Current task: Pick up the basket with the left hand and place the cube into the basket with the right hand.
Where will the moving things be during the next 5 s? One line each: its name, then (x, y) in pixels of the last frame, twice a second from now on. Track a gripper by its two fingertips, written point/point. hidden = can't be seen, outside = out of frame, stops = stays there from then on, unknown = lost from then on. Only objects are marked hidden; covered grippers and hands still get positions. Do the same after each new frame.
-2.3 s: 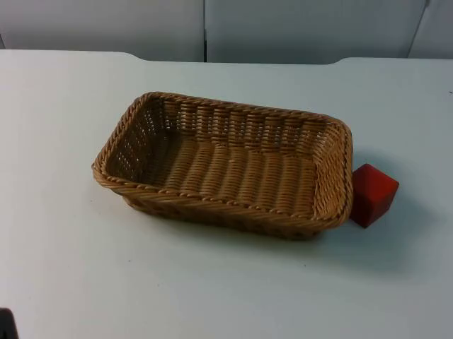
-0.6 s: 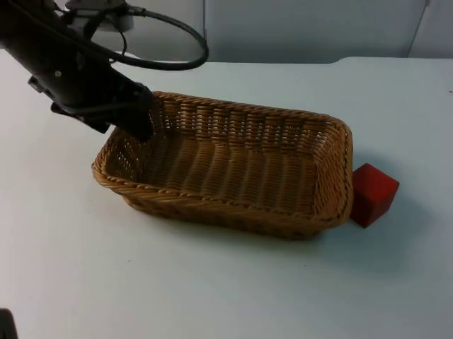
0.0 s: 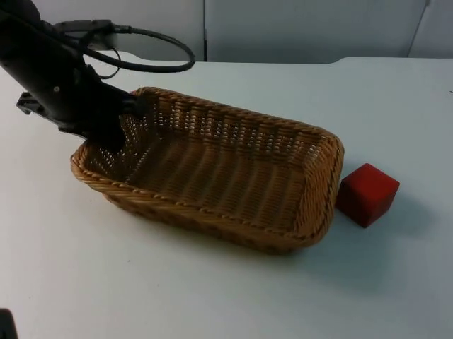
brown wicker basket: (211, 169) (191, 146) (210, 138) (200, 127) (196, 126) stops
red cube: (367, 195) (367, 195) (367, 195) (367, 195) (367, 195) (367, 195) (367, 195) (367, 195) (367, 195) (366, 194) (393, 91)
left gripper: (118, 150)/(105, 145) (98, 118)/(85, 114) (113, 118)/(99, 115) (103, 111)/(89, 109) stops
right gripper: outside outside outside outside outside outside outside outside outside (349, 227)/(355, 187) (378, 124)/(379, 85)

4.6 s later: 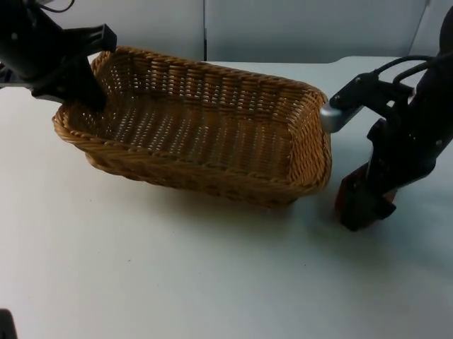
brown wicker basket: (196, 126) (196, 126) (196, 126) (196, 126) (193, 130) (190, 127) (186, 121) (186, 121) (184, 119) (182, 114) (180, 107)
red cube: (366, 194) (400, 65) (302, 80) (262, 129) (262, 156) (260, 156) (256, 151) (256, 151) (253, 149) (251, 145) (249, 138)
left gripper: (100, 111)/(86, 108) (100, 111)/(86, 108) (100, 111)/(86, 108) (100, 111)/(86, 108) (100, 111)/(86, 109) (98, 108)/(84, 105) (96, 103)/(81, 100) (96, 103)/(81, 100) (95, 101)/(81, 98) (93, 97)/(79, 95) (91, 93)/(77, 90)
right gripper: (349, 227)/(355, 187) (386, 98)/(385, 59) (291, 110)/(297, 70) (257, 157)/(264, 118) (273, 98)/(256, 82) outside outside outside outside outside outside

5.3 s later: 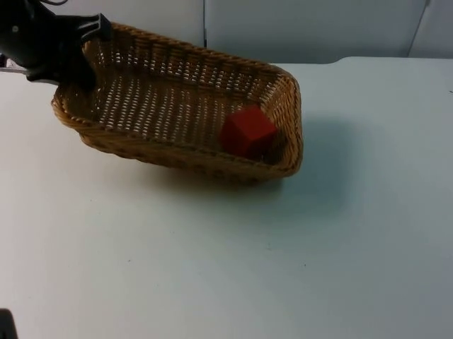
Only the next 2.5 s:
brown wicker basket: (179, 103) (208, 138) (211, 155) stops
red cube: (248, 134) (275, 161) (279, 174) stops
left gripper: (91, 90)/(76, 87) (122, 124)/(101, 123) (138, 120)/(92, 125) (124, 63)/(89, 65) outside outside

